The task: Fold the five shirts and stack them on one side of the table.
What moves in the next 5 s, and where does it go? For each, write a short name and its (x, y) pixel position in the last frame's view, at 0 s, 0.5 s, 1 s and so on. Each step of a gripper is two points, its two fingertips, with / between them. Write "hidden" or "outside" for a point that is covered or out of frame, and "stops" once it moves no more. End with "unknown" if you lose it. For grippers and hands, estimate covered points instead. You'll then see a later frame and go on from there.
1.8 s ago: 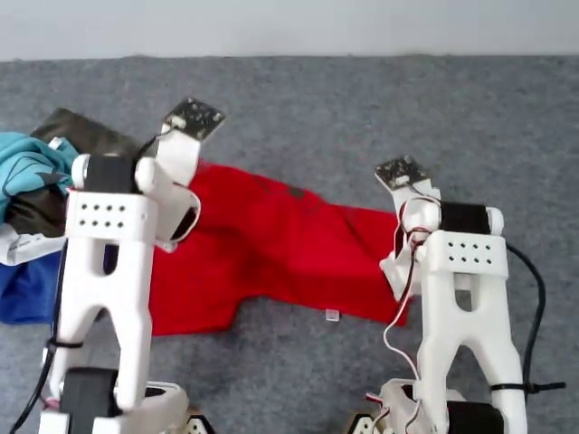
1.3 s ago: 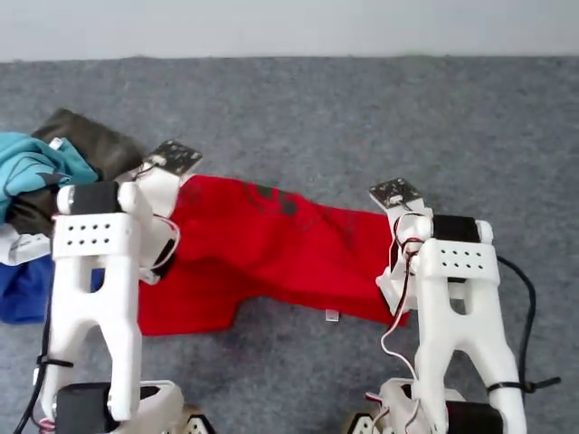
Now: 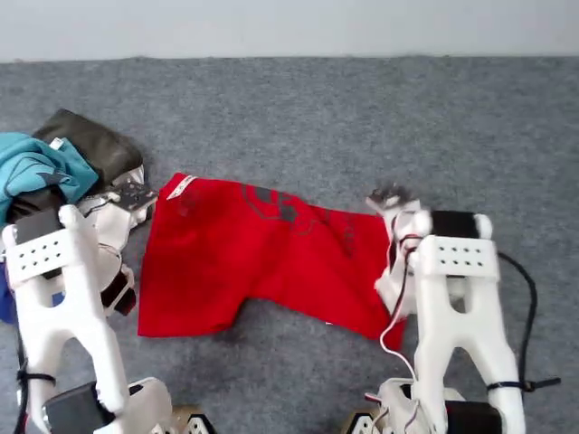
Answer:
red shirt: (259, 258) (261, 259) (263, 259) (279, 251) (291, 245) (299, 243) stops
left gripper: (129, 313)/(110, 302) (161, 302)/(142, 292) (177, 303)/(158, 293) (177, 305)/(158, 296) (177, 307)/(158, 297) (177, 307)/(158, 297) (196, 323)/(176, 311) (219, 342)/(197, 330) (216, 347)/(199, 335) (215, 348)/(207, 343) (199, 324)/(191, 319)
right gripper: (395, 312)/(409, 307) (398, 246)/(419, 246) (391, 233)/(402, 232) (406, 213)/(415, 212) (416, 198)/(425, 198) (427, 195)/(439, 196) (439, 194)/(460, 197) (445, 194)/(472, 199) stops

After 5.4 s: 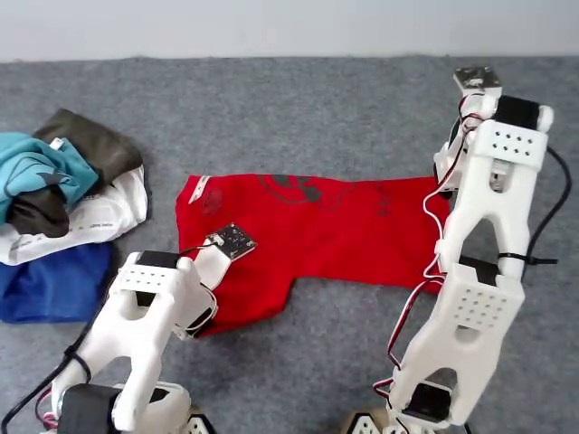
red shirt: (300, 241) (300, 241) (300, 241) (300, 241) (300, 241) (300, 241) (300, 241) (300, 241) (301, 241) (305, 237) (309, 233)
left gripper: (197, 335)/(185, 327) (199, 329)/(179, 318) (202, 329)/(178, 316) (207, 335)/(183, 322) (214, 336)/(190, 323) (221, 337)/(198, 325) (220, 339)/(199, 327) (220, 340)/(201, 329) (218, 334)/(211, 329) (228, 304)/(221, 300) (235, 276)/(228, 271)
right gripper: (445, 195)/(472, 200) (443, 200)/(471, 204) (441, 203)/(470, 206) (440, 203)/(468, 206) (438, 203)/(466, 206) (435, 203)/(463, 205) (434, 203)/(462, 205) (434, 203)/(462, 205) (434, 205)/(462, 207) (427, 218)/(455, 218) (411, 237)/(439, 235)

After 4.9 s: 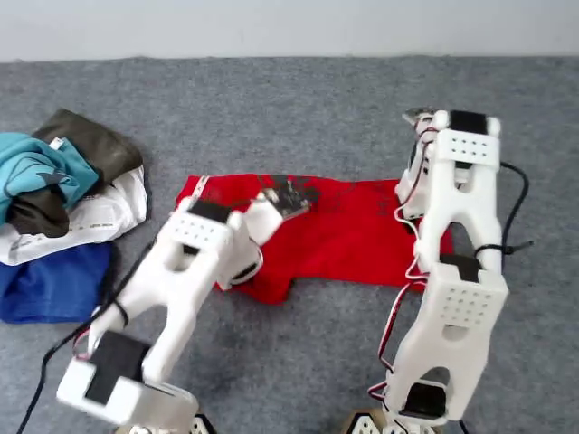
left gripper: (235, 281)/(228, 277) (234, 255)/(227, 250) (233, 242)/(226, 238) (226, 235)/(219, 231) (226, 223)/(218, 219) (224, 223)/(210, 216) (227, 216)/(200, 203) (231, 234)/(194, 216) (228, 240)/(193, 223) (223, 232)/(193, 218) (212, 217)/(181, 206)
right gripper: (412, 233)/(440, 231) (410, 253)/(438, 250) (387, 288)/(415, 280) (371, 300)/(397, 290) (368, 300)/(394, 290) (360, 301)/(387, 291) (356, 306)/(384, 294) (356, 310)/(384, 297) stops

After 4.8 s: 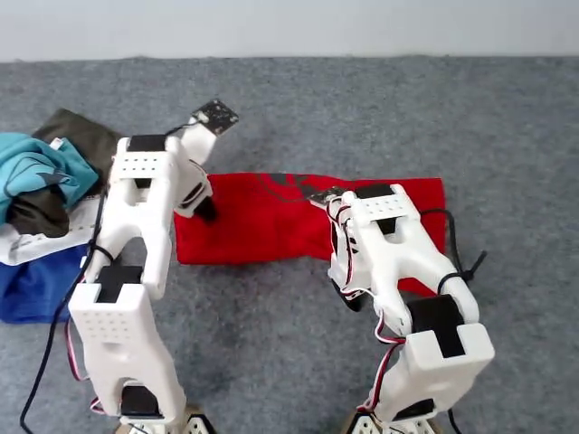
red shirt: (313, 223) (313, 223) (313, 223) (311, 222) (310, 222) (308, 222) (308, 221) (308, 221) (308, 221) (309, 221) (325, 227)
left gripper: (214, 221)/(182, 209) (209, 212)/(179, 202) (211, 247)/(172, 228) (203, 249)/(164, 231) (191, 248)/(152, 231) (180, 244)/(142, 229) (199, 231)/(161, 217) (212, 230)/(173, 215) (220, 237)/(181, 220) (224, 241)/(185, 223) (224, 243)/(185, 225)
right gripper: (356, 310)/(384, 297) (351, 312)/(378, 298) (351, 312)/(378, 298) (351, 312)/(378, 298) (354, 311)/(380, 298) (369, 301)/(394, 292) (396, 262)/(416, 259) (408, 243)/(424, 243) (410, 238)/(423, 237) (413, 234)/(422, 234) (433, 243)/(442, 244)

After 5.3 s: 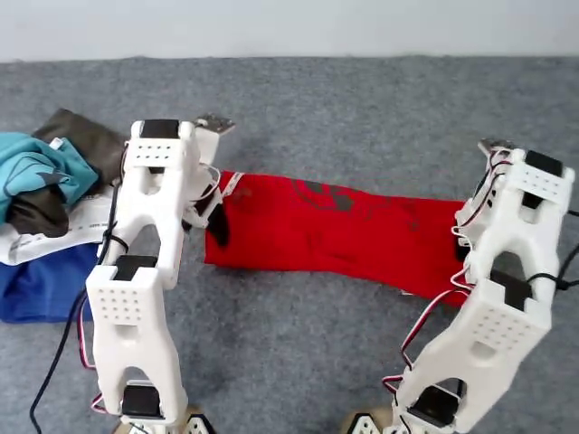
red shirt: (346, 235) (329, 229) (295, 224) (278, 223) (274, 221) (267, 218) (265, 220) (265, 220) (265, 220) (273, 217) (338, 211)
left gripper: (224, 246)/(185, 228) (220, 224)/(180, 209) (186, 210)/(146, 201) (169, 207)/(131, 204) (167, 207)/(129, 204) (167, 207)/(129, 204) (167, 207)/(129, 204) (167, 207)/(129, 204) (170, 218)/(131, 214) (172, 226)/(132, 220) (172, 226)/(132, 220)
right gripper: (460, 256)/(469, 259) (401, 222)/(410, 222) (319, 205)/(327, 203) (253, 213)/(261, 208) (229, 215)/(238, 210) (203, 210)/(223, 197) (281, 193)/(303, 184) (294, 218)/(315, 209) (300, 229)/(317, 221) (308, 222)/(320, 216) (370, 220)/(379, 219)

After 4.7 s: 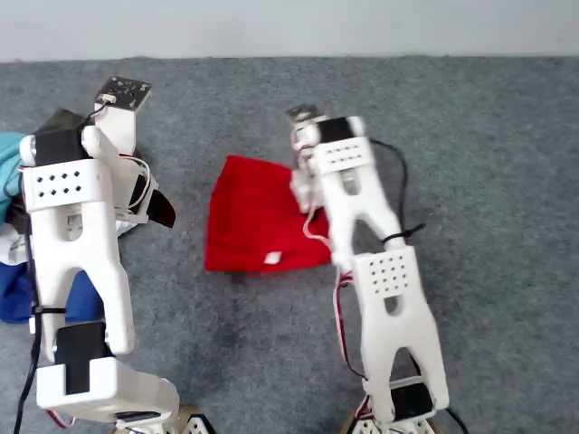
red shirt: (278, 215) (379, 209) (480, 202) (507, 206) (511, 210) stops
teal shirt: (34, 172) (34, 172) (34, 172) (34, 172) (34, 172) (34, 172) (34, 172) (35, 173) (35, 177) (35, 181) (34, 184)
left gripper: (172, 226)/(132, 220) (172, 226)/(132, 220) (172, 226)/(132, 220) (172, 227)/(132, 220) (173, 230)/(133, 222) (170, 240)/(129, 230) (67, 204)/(31, 213) (41, 220)/(7, 228) (52, 233)/(14, 237) outside outside
right gripper: (313, 217)/(324, 212) (408, 222)/(416, 223) (502, 228)/(509, 234) (528, 235)/(535, 242) (539, 237)/(547, 247) (563, 199)/(572, 218) (496, 168)/(532, 179) (468, 198)/(505, 206) (464, 208)/(500, 216) (464, 210)/(500, 218) (464, 213)/(500, 220)

